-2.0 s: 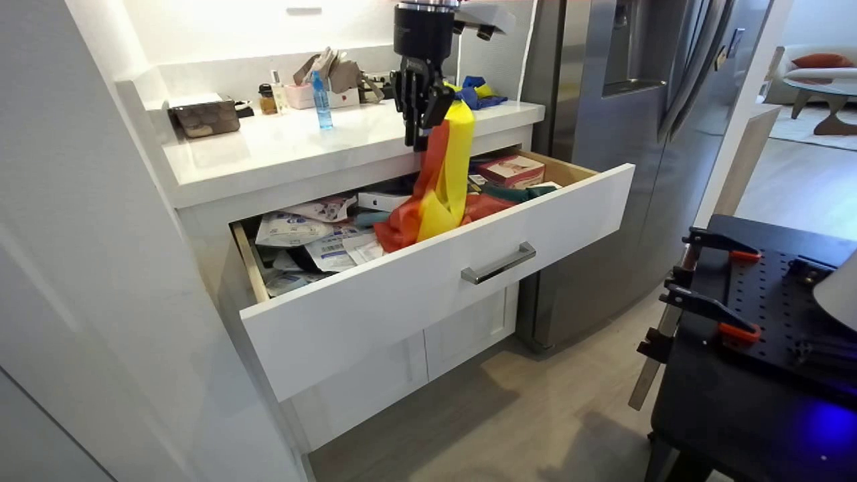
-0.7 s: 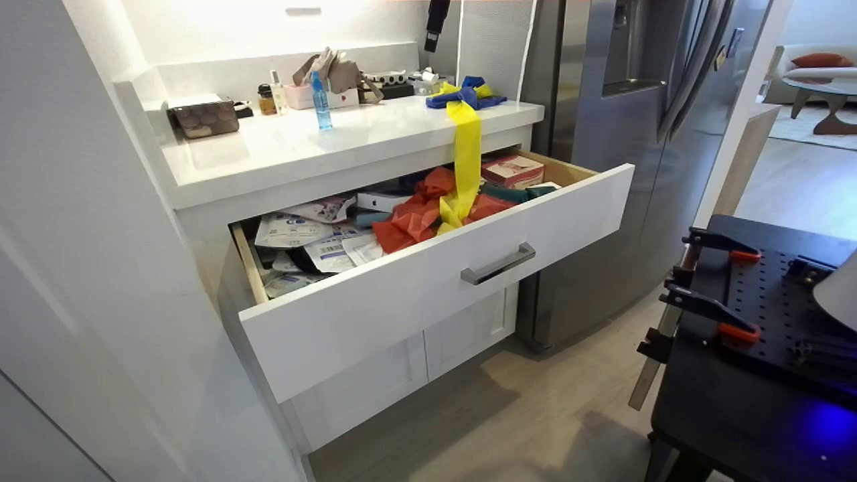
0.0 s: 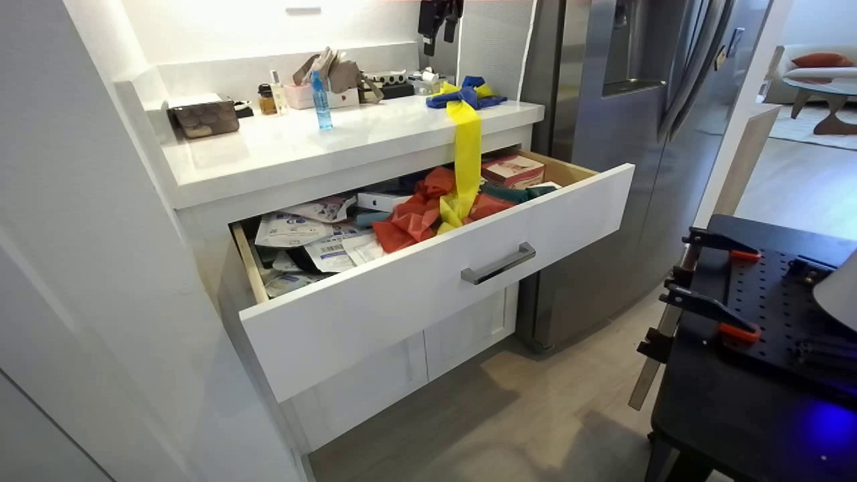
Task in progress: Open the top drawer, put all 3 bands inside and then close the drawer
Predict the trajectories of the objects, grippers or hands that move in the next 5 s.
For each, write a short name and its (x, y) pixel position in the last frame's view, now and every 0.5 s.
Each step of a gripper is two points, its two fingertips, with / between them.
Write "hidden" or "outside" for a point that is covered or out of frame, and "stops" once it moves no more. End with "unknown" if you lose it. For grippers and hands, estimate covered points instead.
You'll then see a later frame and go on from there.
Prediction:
yellow resistance band: (465, 157) (465, 157) (465, 157) (465, 157) (465, 157) (463, 158) (462, 158) (470, 153) (492, 153) (495, 162) (465, 164)
blue resistance band: (466, 96) (466, 96) (466, 96) (466, 96) (466, 98) (463, 98) (459, 100) (463, 106) (488, 125) (499, 145) (474, 147)
gripper: (447, 42)/(429, 55) (464, 49)/(441, 58) (484, 65)/(460, 74) (485, 89)/(463, 99) (478, 103)/(464, 110) (463, 110)/(462, 110) (445, 96)/(445, 96) (476, 81)/(476, 81) (531, 88)/(531, 88) (519, 82)/(520, 82) (454, 71)/(454, 71)

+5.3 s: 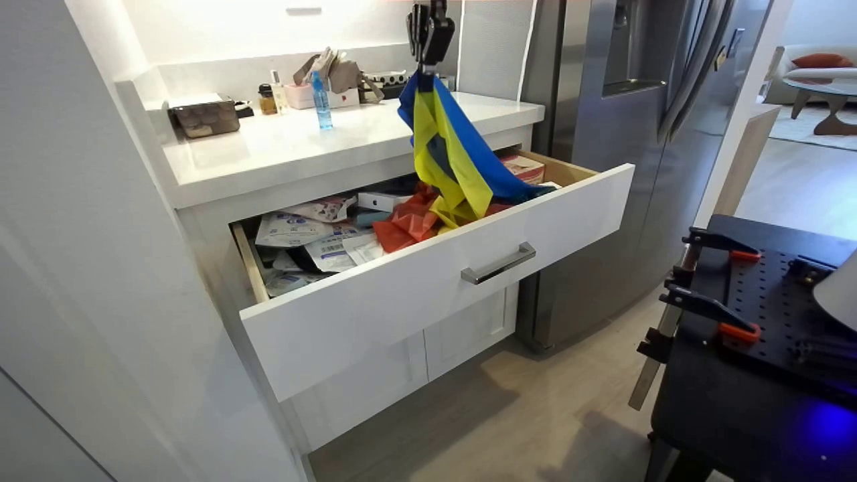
yellow resistance band: (449, 166) (453, 213) stops
blue resistance band: (461, 149) (446, 205) stops
gripper: (423, 91)/(423, 91) (399, 99)/(404, 105) (414, 73)/(423, 84) (479, 71)/(497, 75) (547, 77)/(580, 76) (580, 106)/(624, 109) (571, 143)/(618, 160) (537, 158)/(581, 184) (543, 191)/(588, 218) (555, 223)/(587, 240) (547, 237)/(550, 239)

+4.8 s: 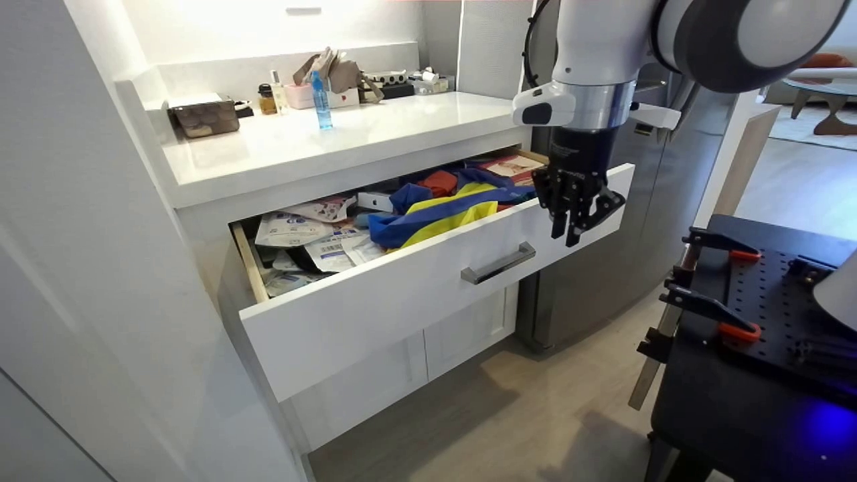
red resistance band: (431, 212) (431, 212) (430, 211) (418, 203) (403, 194) hidden hidden hidden hidden hidden hidden
yellow resistance band: (453, 213) (453, 213) (451, 212) (438, 204) (423, 193) (421, 182) hidden hidden hidden hidden hidden
blue resistance band: (446, 205) (446, 205) (444, 204) (429, 198) (410, 189) (392, 186) hidden hidden hidden hidden hidden
white drawer with metal handle: (423, 254) (423, 254) (422, 253) (412, 246) (400, 236) (390, 226) (384, 219) (379, 215) stops
gripper: (556, 236)/(570, 244) (528, 235)/(528, 235) (501, 234)/(501, 234) (483, 222)/(484, 222) (464, 205)/(464, 206) (443, 186)/(443, 187) (437, 193)/(437, 193) (430, 192)/(430, 193) (427, 191)/(427, 191) (426, 190)/(429, 195) (431, 162)/(439, 180)

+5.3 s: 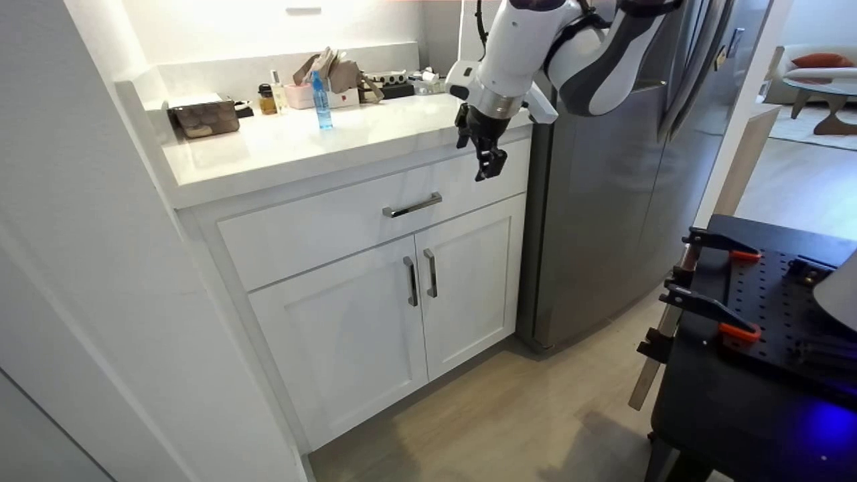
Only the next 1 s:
gripper: (460, 149)/(478, 178) (513, 155)/(541, 178) (519, 57)/(550, 69)

